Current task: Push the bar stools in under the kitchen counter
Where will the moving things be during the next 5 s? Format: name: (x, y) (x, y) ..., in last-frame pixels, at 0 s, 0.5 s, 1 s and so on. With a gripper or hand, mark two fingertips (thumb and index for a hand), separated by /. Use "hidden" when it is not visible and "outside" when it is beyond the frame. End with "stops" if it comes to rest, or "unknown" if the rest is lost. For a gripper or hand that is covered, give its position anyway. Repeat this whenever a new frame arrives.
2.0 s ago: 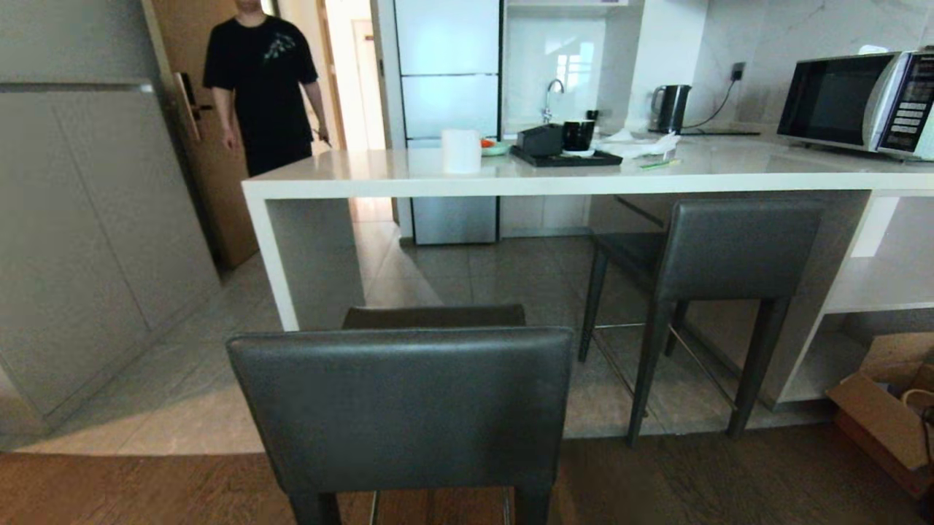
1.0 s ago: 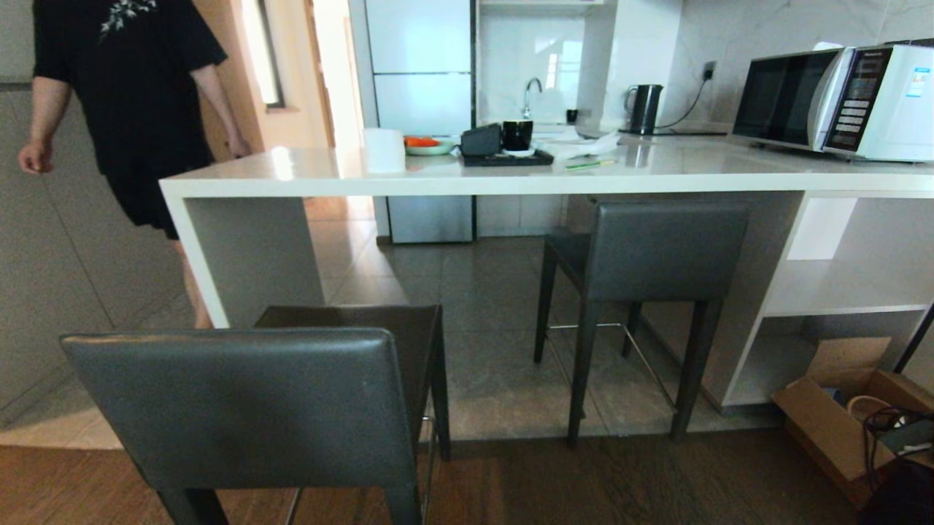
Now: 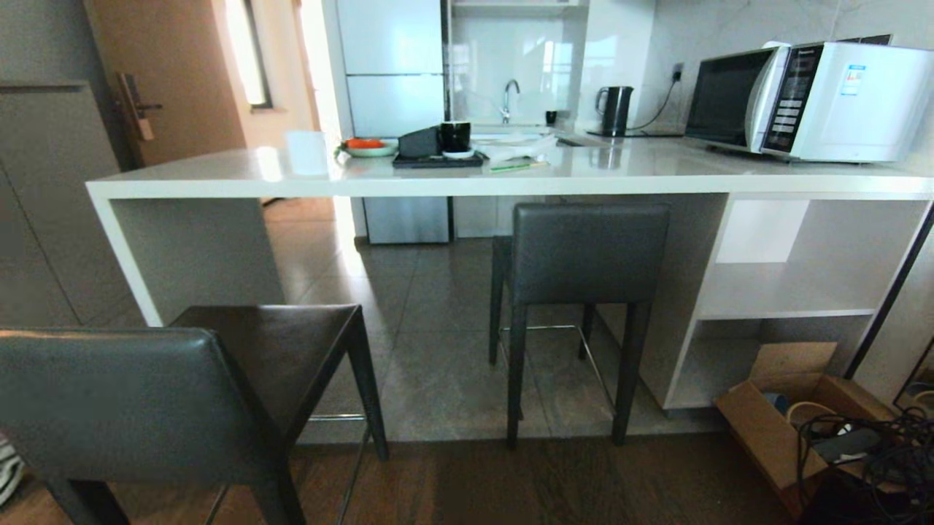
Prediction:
dark grey leather bar stool: (579, 290) (546, 290) (511, 290) (482, 293) (484, 308) (487, 323) (491, 342) (497, 369) (503, 394) stops

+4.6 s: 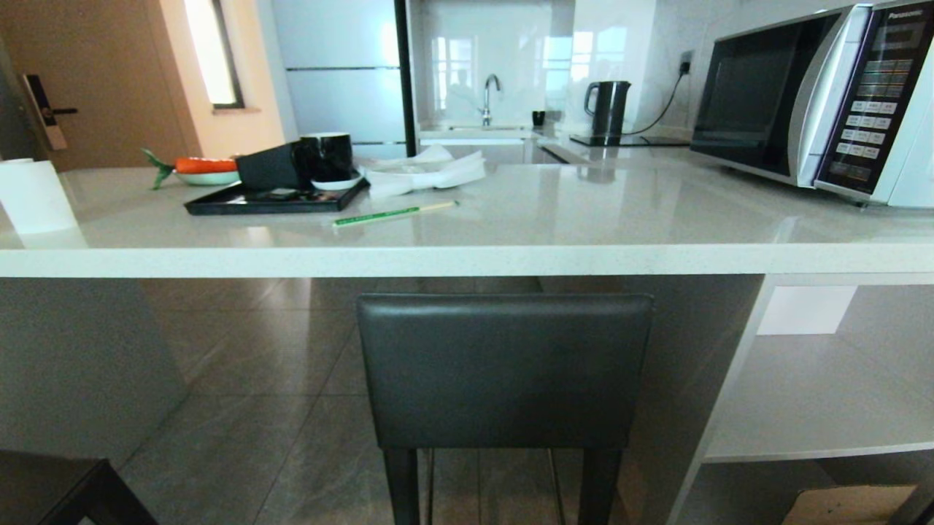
left gripper: outside outside outside outside outside outside outside (85, 435)/(152, 494) (209, 413)/(259, 467) (319, 396)/(354, 446) (350, 382)/(381, 430)
right gripper: outside outside outside outside outside outside outside (906, 478)/(902, 524) (797, 437)/(790, 493) (699, 398)/(684, 455) (666, 381)/(648, 430)
hand on the right: outside outside outside (35, 29)/(31, 45) (197, 133)/(190, 140) (168, 149)/(160, 157) (166, 148)/(168, 155) (100, 153)/(113, 163) (73, 164)/(89, 170) outside outside

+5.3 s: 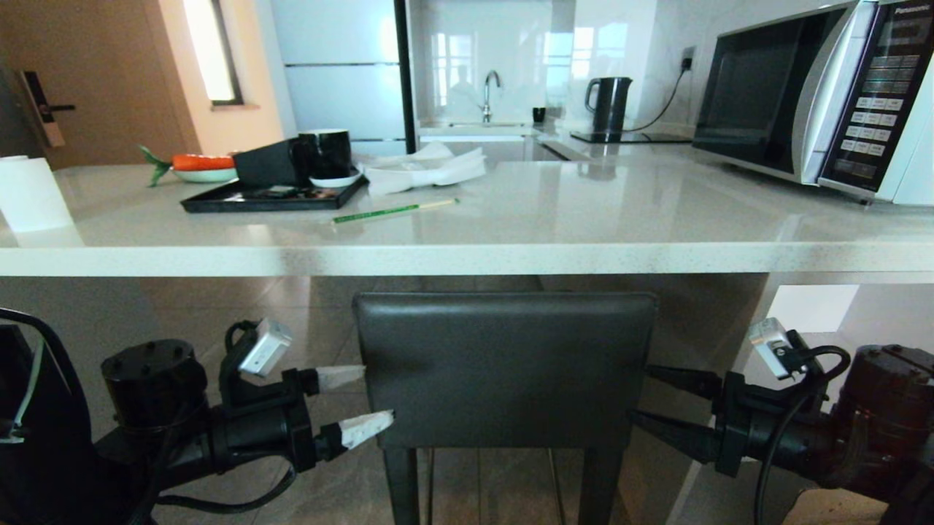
dark grey leather bar stool: (504, 397) (503, 396) (502, 389) (502, 388) (505, 388) (505, 388) (512, 395) (519, 400) (525, 403) stops
left gripper: (366, 370)/(394, 417) (374, 365)/(401, 409) (374, 357)/(401, 397) (378, 371)/(406, 413) (345, 360)/(376, 395) (382, 349)/(411, 384) (392, 359)/(421, 397) (400, 368)/(429, 407) stops
right gripper: (647, 370)/(629, 416) (649, 356)/(634, 397) (658, 343)/(638, 376) (651, 344)/(630, 378) (645, 335)/(624, 368) (632, 333)/(613, 364) (630, 343)/(610, 376) (629, 353)/(608, 388) (629, 360)/(606, 397) stops

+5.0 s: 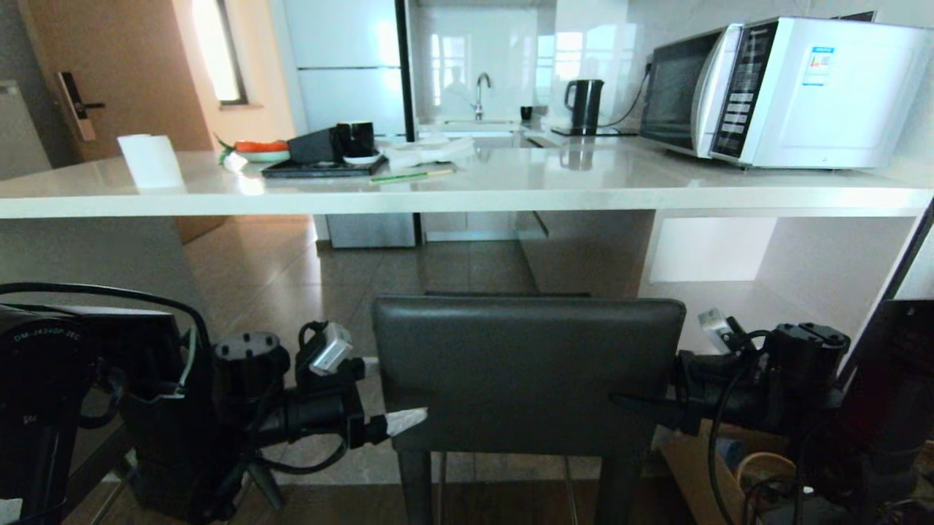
left gripper: (400, 370)/(428, 413) (399, 369)/(426, 415) (398, 369)/(429, 419) (370, 369)/(400, 415) (318, 369)/(353, 405) (231, 359)/(292, 369) (137, 351)/(226, 334) (101, 344)/(198, 323) (42, 283)/(63, 276) outside outside
right gripper: (633, 362)/(611, 398) (633, 362)/(611, 398) (633, 363)/(609, 400) (659, 352)/(639, 385) (701, 340)/(698, 369) (767, 331)/(805, 348) (842, 314)/(893, 322) (908, 296)/(933, 311) outside outside outside

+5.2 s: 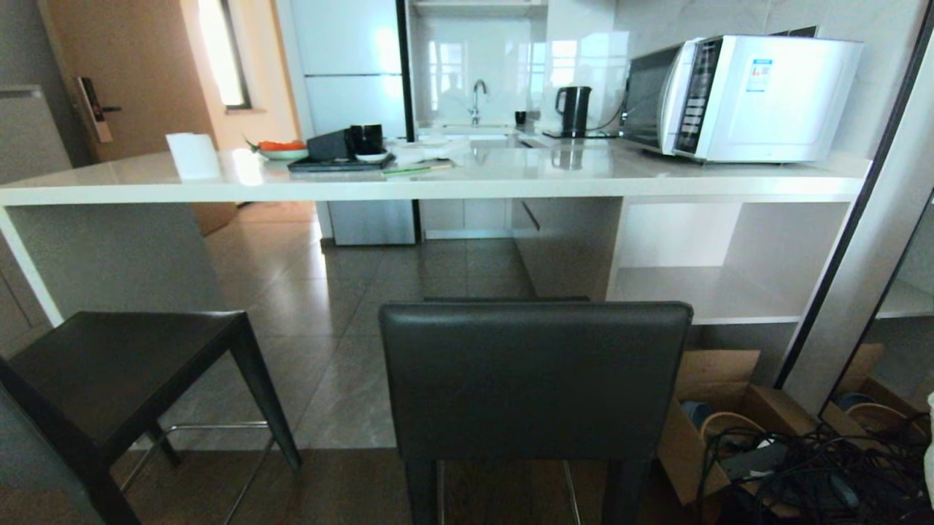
dark grey leather bar stool: (534, 407) (534, 407) (534, 407) (534, 407) (534, 407) (534, 407) (534, 407) (534, 407) (534, 407) (534, 406) (527, 389)
hand on the right: outside outside outside outside outside outside outside (158, 147)/(166, 152) (206, 143)/(213, 147) (265, 138)/(270, 141) (293, 137)/(298, 140)

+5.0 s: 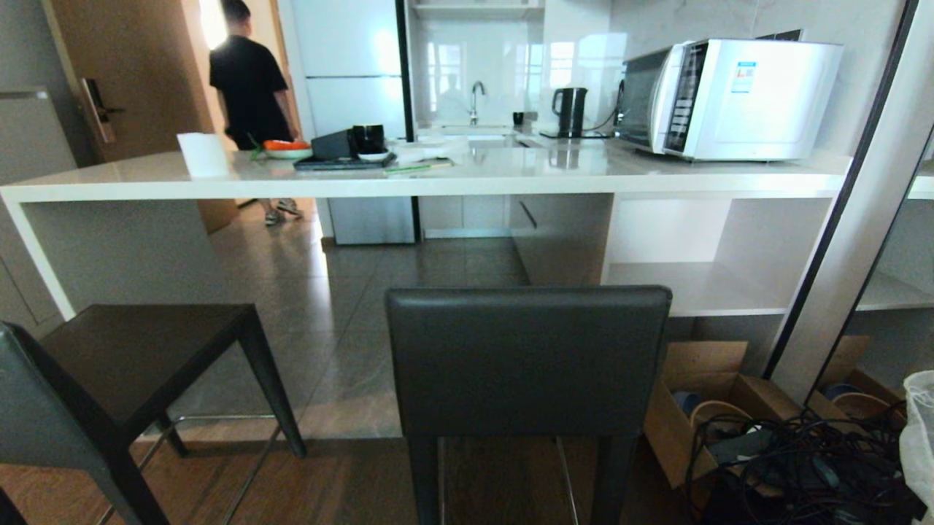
dark grey leather bar stool: (527, 389) (537, 389) (603, 389) (655, 389) (707, 388) (753, 388) (793, 386) (820, 386) (828, 385) (836, 384) (842, 384)

